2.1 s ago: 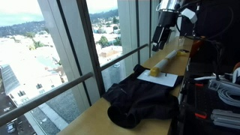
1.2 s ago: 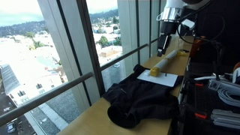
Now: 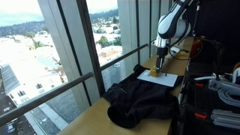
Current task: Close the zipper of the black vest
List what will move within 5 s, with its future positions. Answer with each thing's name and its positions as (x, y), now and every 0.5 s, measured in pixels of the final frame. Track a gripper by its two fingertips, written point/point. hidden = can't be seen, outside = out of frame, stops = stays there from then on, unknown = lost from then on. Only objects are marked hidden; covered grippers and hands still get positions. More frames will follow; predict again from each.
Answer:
black vest zipper pull: (149, 82) (149, 82) (149, 82) (149, 82) (149, 82) (149, 82) (149, 82) (149, 82) (148, 83) (146, 85) (143, 88)
gripper: (160, 69)/(158, 73) (154, 72)/(152, 76) (150, 77)/(149, 81) (149, 79)/(147, 83) (151, 80)/(148, 85) (151, 81)/(149, 85) (150, 83)/(150, 84) (150, 84)/(150, 84) (149, 84)/(149, 85) (147, 87)/(147, 87) (144, 89)/(144, 89)

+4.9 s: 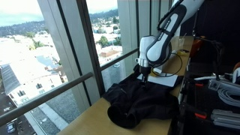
black vest zipper pull: (143, 88) (141, 91) (139, 94) (136, 97) (133, 100) (130, 103) (127, 106) (125, 109) (122, 112) (118, 115) (118, 116)
gripper: (144, 88)/(144, 89) (142, 91)/(142, 92) (139, 95)/(139, 96) (138, 98)/(138, 99) (134, 100)/(134, 101) (131, 104)/(131, 104) (129, 108)/(128, 109) (126, 109)/(126, 110) (124, 111)/(124, 112) (120, 116)/(120, 117) (120, 116)/(120, 117)

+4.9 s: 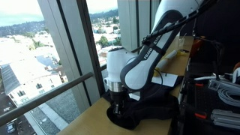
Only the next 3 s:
black vest zipper pull: (117, 116) (121, 115) (123, 114) stops
gripper: (120, 116)/(120, 117) (114, 115)/(113, 120) (113, 99)/(108, 110) (127, 84)/(124, 93) (141, 73)/(138, 79) (147, 62)/(145, 67) (152, 58)/(151, 62)

